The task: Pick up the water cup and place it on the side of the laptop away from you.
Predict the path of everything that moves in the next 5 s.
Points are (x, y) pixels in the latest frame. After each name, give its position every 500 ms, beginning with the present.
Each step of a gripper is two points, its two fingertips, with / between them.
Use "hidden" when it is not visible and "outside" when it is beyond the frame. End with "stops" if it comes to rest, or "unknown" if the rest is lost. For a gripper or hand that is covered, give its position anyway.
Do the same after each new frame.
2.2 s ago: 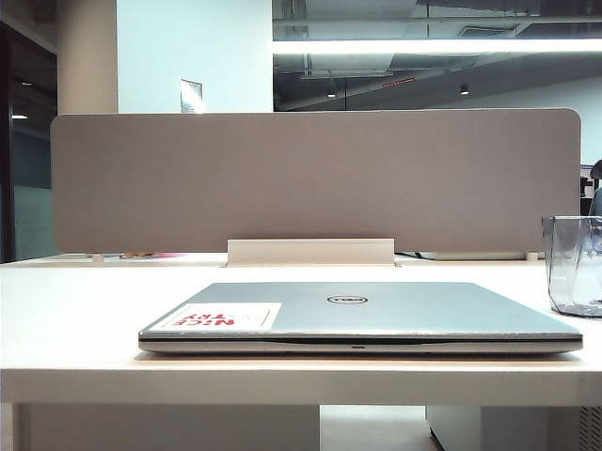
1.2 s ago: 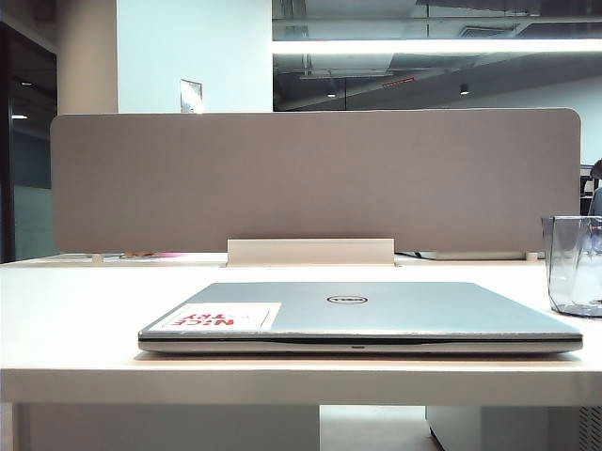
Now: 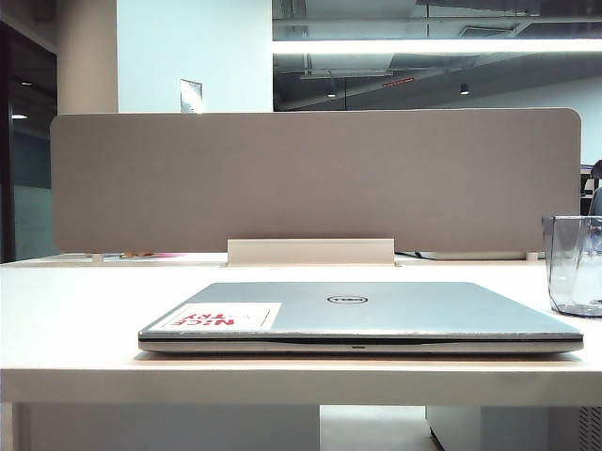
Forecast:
robot's right gripper: outside outside outside (595, 268)/(598, 268) outside outside outside outside outside outside outside

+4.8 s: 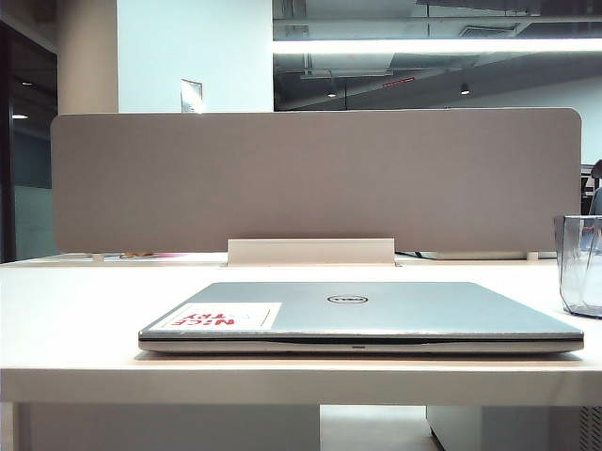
clear plastic cup with handle: (598, 267) (600, 267) (600, 266) (595, 249) (559, 201) (477, 166) (419, 170) (376, 190) (365, 210) (357, 236) (350, 230)
robot's right gripper: outside outside outside outside outside (516, 165)/(519, 166) (459, 164)/(462, 164) (410, 191)/(413, 191) (397, 211)/(399, 211) (390, 233)/(392, 233) (380, 226)/(382, 225)

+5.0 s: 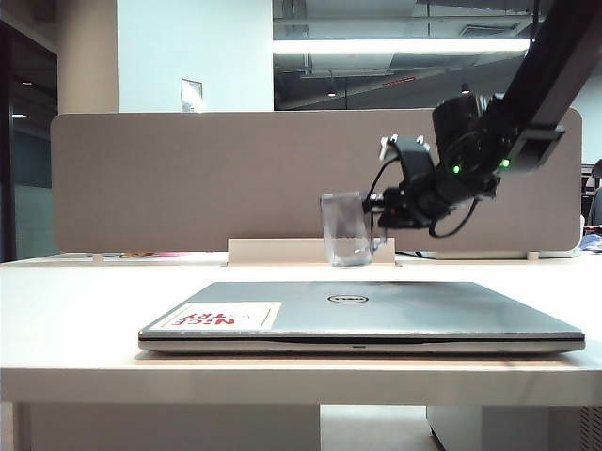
clear plastic cup with handle: (350, 229) (343, 247) (339, 248) (339, 248) (339, 249) stops
robot's right gripper: (381, 223)/(383, 223) (373, 243)/(376, 242) (370, 244)/(372, 244) (369, 244)/(372, 244) (368, 246)/(374, 246) (372, 252)/(383, 250) (379, 254)/(390, 252) (394, 235)/(402, 234) (446, 169)/(447, 169) (545, 121)/(547, 121) outside

